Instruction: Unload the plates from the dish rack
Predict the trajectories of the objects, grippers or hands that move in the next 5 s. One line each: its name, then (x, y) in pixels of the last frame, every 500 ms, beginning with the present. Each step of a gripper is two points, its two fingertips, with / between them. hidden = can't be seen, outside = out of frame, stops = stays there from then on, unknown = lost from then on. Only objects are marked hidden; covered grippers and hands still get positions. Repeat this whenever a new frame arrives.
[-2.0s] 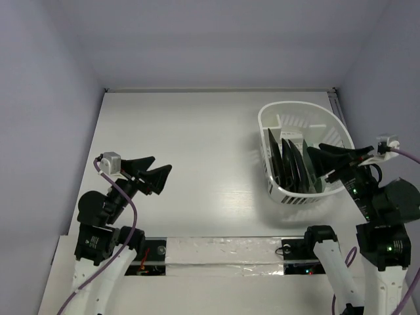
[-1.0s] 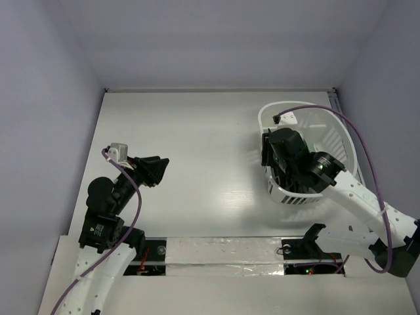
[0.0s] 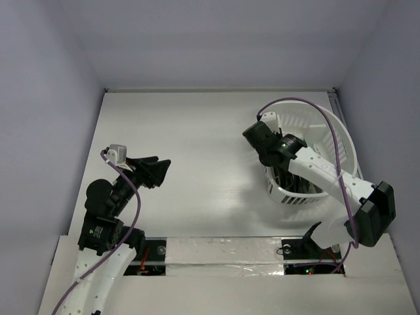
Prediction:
teal square plate with brown rim: (276, 157) (277, 156) (277, 151) (278, 144) (281, 123) (190, 142) (170, 144) (165, 146) stops
right gripper: (271, 159)/(281, 157) (273, 155)/(278, 154) (273, 148)/(278, 147) (276, 136)/(281, 135) (297, 131)/(300, 127) (201, 133)/(204, 136) (183, 136)/(188, 140) (171, 137)/(187, 146) (178, 137)/(191, 145) (211, 130)/(216, 136) (271, 152)/(281, 153)

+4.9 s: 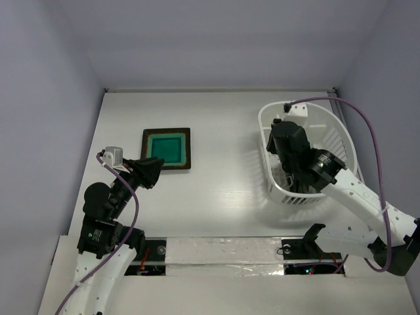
black floral square plate: (289, 165) (289, 165) (289, 165) (289, 165) (289, 165) (290, 162) (287, 158) (282, 154) (286, 140) (271, 117) (192, 128)
right gripper: (268, 150)/(278, 151) (280, 163)/(291, 162) (284, 166)/(295, 164) (285, 162)/(294, 160) (286, 158)/(291, 157) (286, 155)/(290, 154) (284, 150)/(288, 149) (282, 144)/(286, 143) (291, 137)/(295, 136) (292, 123)/(295, 127) (214, 123)/(217, 126)

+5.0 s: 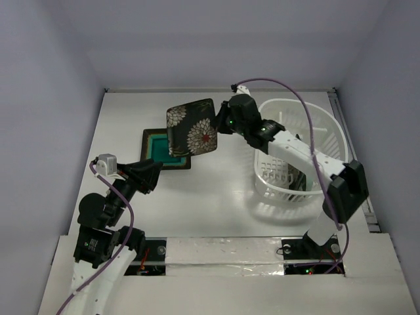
black floral square plate: (192, 128) (177, 142) (167, 148) stops
black floral square plate: (297, 163) (297, 163) (297, 163) (297, 163) (297, 163) (297, 163) (297, 163) (297, 163) (297, 163) (295, 160) (292, 155)
right gripper: (214, 123)/(217, 126) (198, 137)/(201, 140) (191, 143)/(194, 146) (182, 141)/(192, 148) (182, 136)/(191, 143) (218, 141)/(224, 146) (277, 152)/(289, 155) (290, 160)/(301, 160) (292, 159)/(300, 158) (291, 155)/(296, 154) (289, 149)/(294, 148)

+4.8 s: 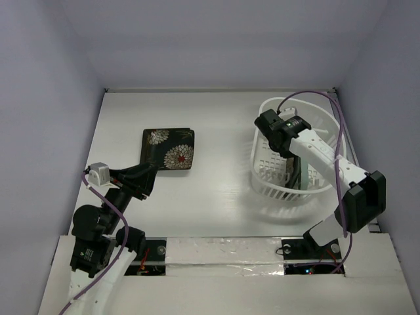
black floral square plate: (293, 159) (291, 151) (287, 138) (250, 127) (184, 139) (172, 144) (170, 145) stops
right gripper: (289, 153)/(293, 152) (289, 144)/(294, 144) (292, 136)/(296, 137) (267, 132)/(271, 135) (203, 134)/(206, 137) (191, 140)/(194, 144) (189, 142)/(192, 145) (185, 141)/(193, 147) (188, 138)/(196, 145) (230, 132)/(238, 137) (269, 142)/(282, 145)

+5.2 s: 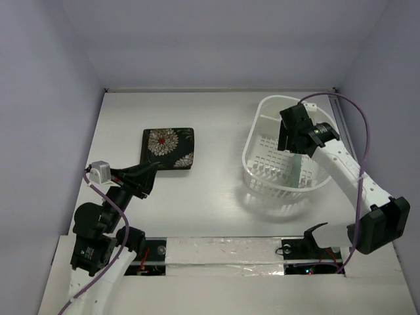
pale green oblong plate: (297, 162) (298, 161) (299, 154) (302, 142) (305, 122) (233, 146) (209, 180) (205, 193) (204, 189) (208, 190) (208, 190)
white plastic dish rack: (291, 146) (292, 145) (292, 143) (294, 139) stops
right gripper: (279, 150)/(293, 152) (289, 156)/(300, 157) (295, 150)/(302, 150) (298, 137)/(302, 137) (305, 123)/(310, 122) (238, 141)/(242, 144) (214, 175)/(217, 178) (211, 189)/(214, 192) (210, 185)/(215, 189) (213, 181)/(224, 189) (229, 161)/(231, 179)

